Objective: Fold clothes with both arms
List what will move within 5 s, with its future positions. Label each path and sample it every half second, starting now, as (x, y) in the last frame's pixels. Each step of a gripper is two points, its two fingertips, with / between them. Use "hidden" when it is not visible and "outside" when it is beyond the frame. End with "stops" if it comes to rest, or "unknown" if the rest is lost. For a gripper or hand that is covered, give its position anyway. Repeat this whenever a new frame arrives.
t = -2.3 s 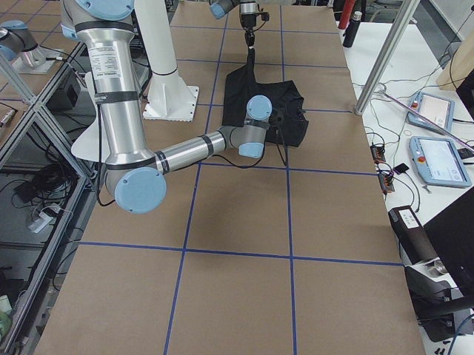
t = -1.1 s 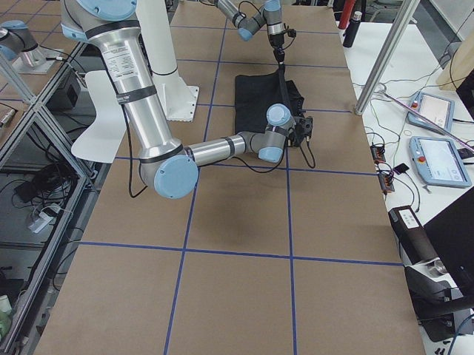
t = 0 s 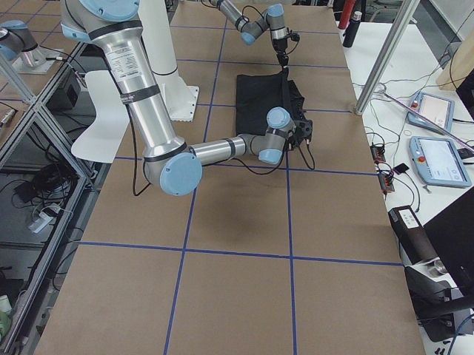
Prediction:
robot's left gripper: (284, 73)/(284, 73) (285, 72)/(285, 72) (285, 71)/(286, 72) (285, 65)/(290, 67) (287, 57)/(292, 58) (285, 54)/(290, 55) (279, 48)/(283, 49) (275, 45)/(279, 45) stops
robot's right gripper: (296, 140)/(296, 141) (296, 141)/(296, 141) (297, 138)/(296, 140) (299, 127)/(297, 143) (297, 121)/(295, 140) (293, 123)/(292, 141) (280, 127)/(278, 145) (259, 121)/(257, 139) (246, 125)/(243, 142) (243, 129)/(239, 145) (239, 131)/(236, 144)

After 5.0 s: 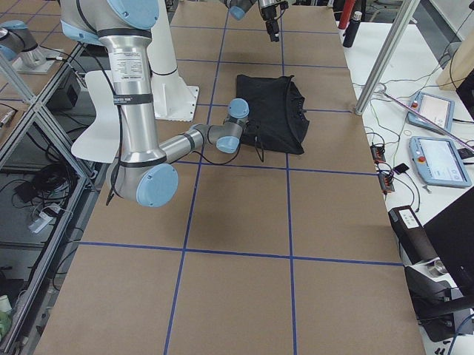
black garment: (271, 113) (271, 113) (271, 113) (271, 113) (271, 113) (271, 113) (271, 113) (271, 113) (267, 114) (264, 115) (248, 117)
robot's right gripper: (239, 131)/(236, 144) (237, 133)/(235, 142) (233, 136)/(233, 136) (233, 134)/(233, 134) (234, 133)/(233, 139) (238, 130)/(234, 146) (239, 133)/(236, 146) (237, 136)/(236, 141) (235, 135)/(235, 136) (224, 129)/(224, 130) (198, 117)/(198, 118)

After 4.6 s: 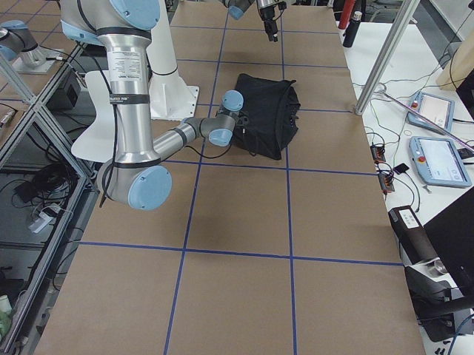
black garment: (263, 115) (246, 118) (233, 118) stops
robot's left gripper: (271, 42)/(275, 42) (271, 42)/(275, 42) (270, 41)/(275, 42) (269, 42)/(273, 42) (257, 52)/(261, 52) (249, 55)/(253, 56) (240, 67)/(245, 68) (241, 73)/(246, 75) stops
robot's right gripper: (219, 127)/(219, 128) (194, 114)/(194, 115) (181, 102)/(180, 103) (195, 94)/(191, 106) (229, 92)/(222, 110) (242, 92)/(236, 110) (245, 91)/(239, 109) stops

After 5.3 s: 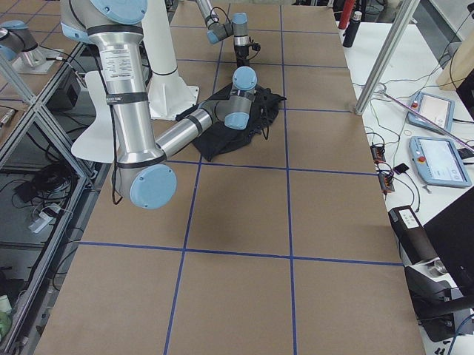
black garment: (233, 118) (233, 118) (233, 118) (233, 117) (235, 116) (238, 113) (248, 110) (258, 106) (266, 103) (269, 103) (270, 103)
robot's left gripper: (242, 77)/(246, 79) (242, 77)/(246, 79) (242, 78)/(246, 80) (243, 79)/(244, 80) (244, 78)/(245, 78) (253, 73)/(253, 73) (269, 66)/(269, 67) (288, 71)/(288, 71) (304, 71)/(304, 71) (312, 73)/(312, 73) (312, 66)/(318, 67)

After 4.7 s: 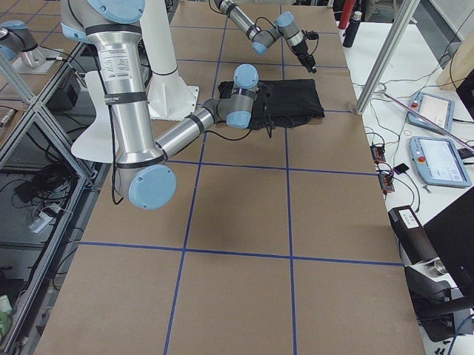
robot's left gripper: (311, 72)/(314, 72) (310, 60)/(315, 62) (300, 51)/(303, 53) (292, 46)/(294, 48) (290, 45)/(292, 46) stops
robot's right gripper: (250, 90)/(244, 109) (256, 92)/(251, 110) (262, 94)/(260, 111) (248, 103)/(250, 117) (236, 110)/(239, 121) (232, 113)/(236, 123) (231, 115)/(235, 125) (231, 116)/(235, 126) (233, 118)/(238, 128) (236, 118)/(240, 128) (239, 108)/(243, 119)

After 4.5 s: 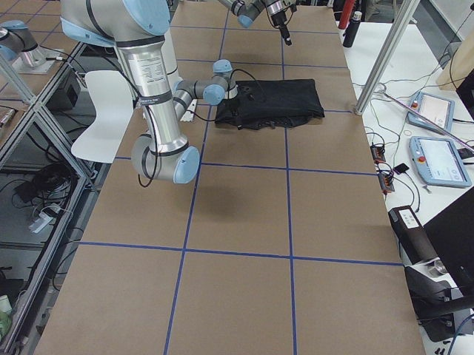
robot's right gripper: (236, 119)/(240, 129) (238, 109)/(243, 120) (243, 106)/(248, 116) (243, 112)/(247, 121) (241, 111)/(246, 122) (236, 109)/(240, 120) (232, 111)/(235, 120) (229, 115)/(232, 121) (229, 118)/(231, 122) (233, 119)/(234, 123) (233, 122)/(235, 128)

